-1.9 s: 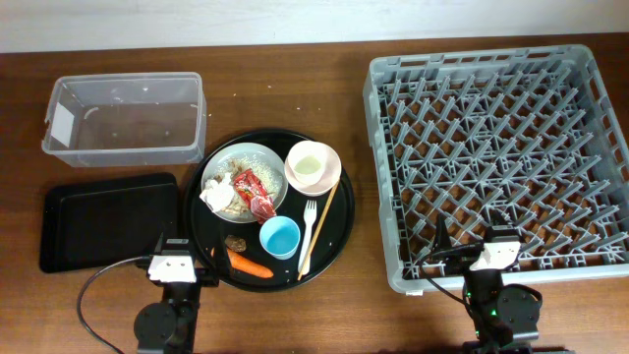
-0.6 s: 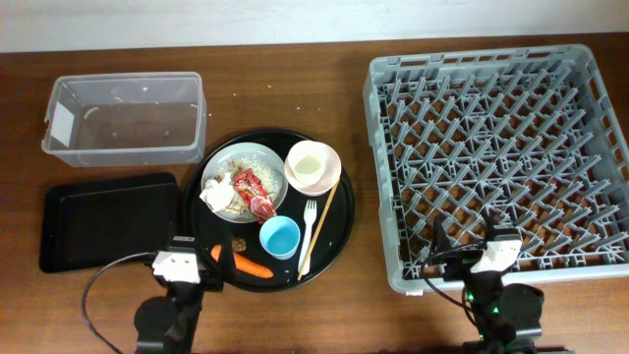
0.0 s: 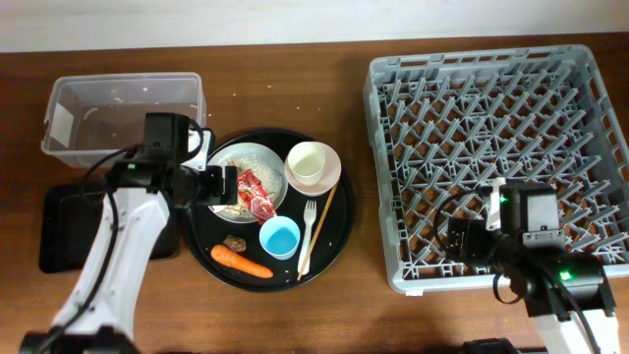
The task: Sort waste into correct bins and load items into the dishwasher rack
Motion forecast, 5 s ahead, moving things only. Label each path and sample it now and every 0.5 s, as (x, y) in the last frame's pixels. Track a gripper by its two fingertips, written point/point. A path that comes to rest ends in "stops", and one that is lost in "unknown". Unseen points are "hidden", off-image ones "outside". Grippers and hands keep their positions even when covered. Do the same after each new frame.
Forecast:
crumpled white napkin: (217, 193) (213, 161) (200, 142) (180, 139) (176, 137) (176, 137) (176, 137) (176, 137) (176, 137) hidden (176, 139)
red wrapper: (254, 195) (254, 195) (254, 195) (255, 195) (260, 197) (259, 192) (259, 191) (256, 193) (189, 146) (144, 143) (138, 146)
robot's left gripper: (189, 189)/(236, 188) (205, 196)/(210, 195) (172, 108)/(172, 108) (214, 163)/(243, 161) (248, 215)/(265, 205) (243, 207)/(268, 194) (245, 176)/(266, 166) (250, 184)/(254, 183) (214, 138)/(214, 138) (189, 117)/(208, 107) (276, 152)/(293, 152)

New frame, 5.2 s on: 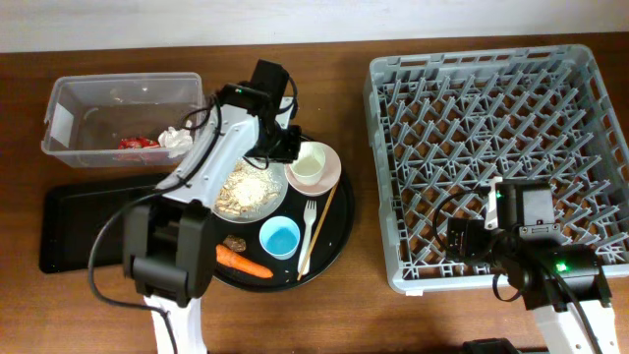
white cup: (308, 163) (327, 136) (382, 156) (380, 161) (442, 171) (532, 195) (580, 213) hidden hidden hidden (580, 213)
blue cup: (280, 237) (280, 237) (280, 237) (280, 237) (280, 237) (280, 237) (280, 237) (281, 225) (307, 186) (357, 144) (383, 141)
robot's left gripper: (283, 156)/(294, 157) (307, 133)/(307, 133) (366, 154)/(366, 154) (366, 157)/(366, 157) (324, 161)/(342, 159) (175, 155)/(212, 148) (179, 161)/(221, 153) (252, 248)/(279, 248) (295, 130)/(295, 130) (343, 141)/(343, 141) (343, 141)/(343, 141)
robot's right gripper: (452, 233)/(506, 237) (406, 188)/(443, 179) (386, 184)/(398, 162) (387, 178)/(394, 156) (394, 186)/(406, 180) (585, 197)/(608, 218) (543, 167)/(586, 201) (435, 196)/(483, 199) (408, 171)/(437, 166) (372, 171)/(363, 136) (363, 162)/(357, 138)

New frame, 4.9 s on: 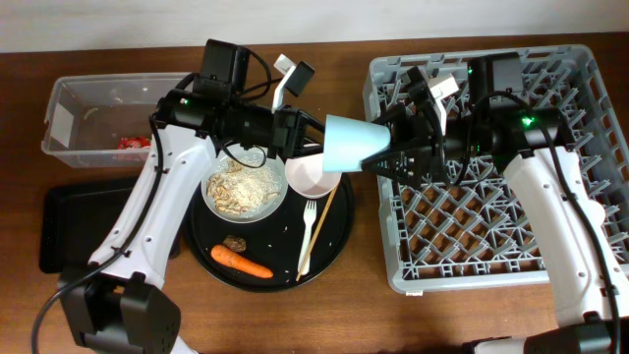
blue cup: (356, 144) (493, 132) (576, 158) (565, 165) stops
pink bowl: (313, 170) (313, 170) (313, 170) (314, 171) (317, 174) (366, 156) (428, 131) (489, 107) (494, 113) (486, 127) (479, 139)
robot's left gripper: (344, 142)/(344, 142) (222, 166)/(238, 163) (213, 169)/(230, 166) (209, 172)/(226, 168) (167, 184)/(190, 178) (167, 184)/(189, 178) (167, 181)/(190, 175) (167, 180)/(190, 174) (166, 182)/(192, 174) (282, 181)/(310, 184) (282, 194)/(299, 196)
robot's right gripper: (364, 165)/(356, 137) (484, 135)/(506, 138) (559, 137)/(599, 167) (328, 165)/(365, 151) (339, 174)/(353, 170) (444, 88)/(444, 88) (538, 97)/(538, 96) (523, 103)/(523, 103) (500, 135)/(558, 152) (459, 160)/(511, 168) (457, 165)/(508, 173)

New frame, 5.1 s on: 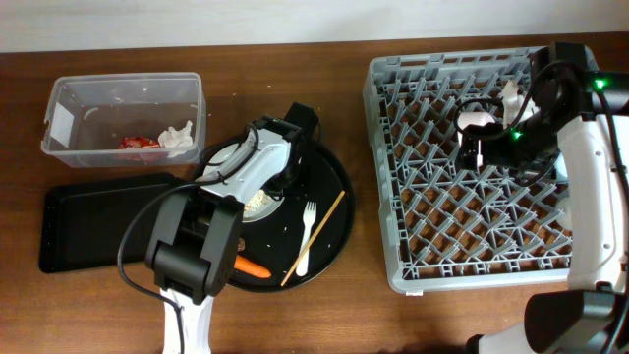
grey plate: (245, 183) (234, 188) (185, 193) (146, 193) (145, 185) (139, 189) (174, 194) (225, 199) (275, 203) (289, 196) hidden
rice and peanut shells: (242, 187) (233, 192) (185, 197) (144, 206) (137, 219) stops
wooden chopstick: (313, 238) (318, 228) stops
white plastic fork: (306, 238) (313, 229) stops
carrot: (241, 263) (253, 266) stops
robot's left gripper: (283, 194)/(294, 195) (273, 193)/(273, 193) (254, 190)/(254, 190) (166, 176)/(166, 176) (157, 176)/(157, 176) (128, 180)/(128, 180) (283, 184)/(283, 184) (181, 190)/(232, 180) (109, 216)/(159, 187) stops
robot's right gripper: (457, 165)/(508, 173) (457, 167)/(508, 176) (457, 168)/(508, 176) (457, 168)/(508, 176) (457, 169)/(508, 178) (457, 170)/(508, 179) (459, 176)/(510, 185) (414, 173)/(463, 175) (326, 209)/(345, 207) (324, 210)/(326, 209) (487, 81)/(487, 81)

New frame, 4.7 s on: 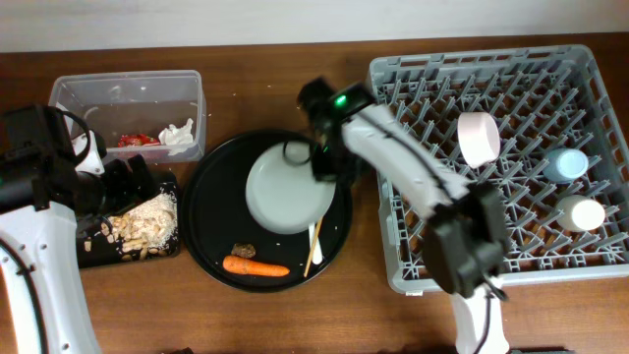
grey plate: (290, 188) hidden (403, 113) (406, 116) (410, 117) (419, 117) (429, 116) (429, 116) (429, 116) (420, 117) (406, 118)
wooden chopstick: (318, 224) (318, 224) (318, 224) (318, 224) (364, 219) (396, 220) (404, 225) stops
white plastic fork: (313, 227) (313, 227) (313, 227) (313, 227) (313, 227) (313, 227) (313, 227) (333, 223) (385, 213) (406, 217) (406, 231)
robot's right gripper: (333, 184)/(333, 184) (469, 95)/(469, 95) (399, 141)/(431, 134) (309, 192)/(356, 190) (325, 222)/(328, 222) (407, 207)/(408, 207) (301, 189)/(336, 180) (307, 206)/(317, 204) (413, 165)/(422, 165) (497, 115)/(514, 119) (446, 128)/(457, 129)

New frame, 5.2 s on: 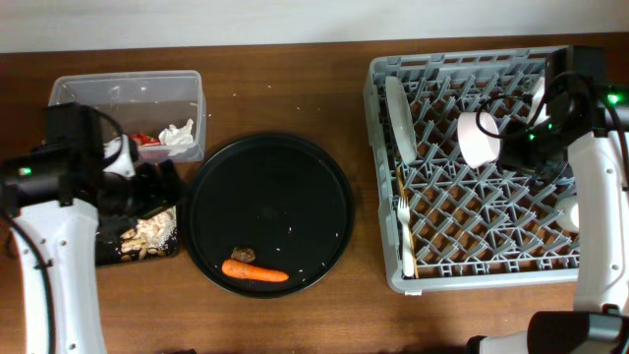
carrot: (255, 271) (255, 271) (255, 274) (133, 241) (113, 250) stops
brown food lump: (243, 255) hidden hidden (241, 247) (241, 247) (241, 247) (240, 249) hidden hidden hidden (90, 228)
robot's left gripper: (140, 221)/(188, 194) (240, 288)/(272, 252) (243, 278)/(253, 266) (116, 231)/(123, 217) (100, 260)/(111, 234) (214, 245)/(253, 217) (225, 263)/(256, 237) (217, 242)/(224, 236) (89, 248)/(95, 236) (209, 202)/(256, 199) (157, 244)/(215, 240)
robot's right gripper: (503, 162)/(525, 166) (500, 166)/(522, 172) (500, 166)/(522, 172) (500, 166)/(521, 172) (500, 166)/(521, 171) (500, 167)/(522, 172) (500, 167)/(522, 173) (500, 168)/(522, 173) (500, 168)/(522, 173) (463, 169)/(510, 180) (471, 217)/(528, 223)

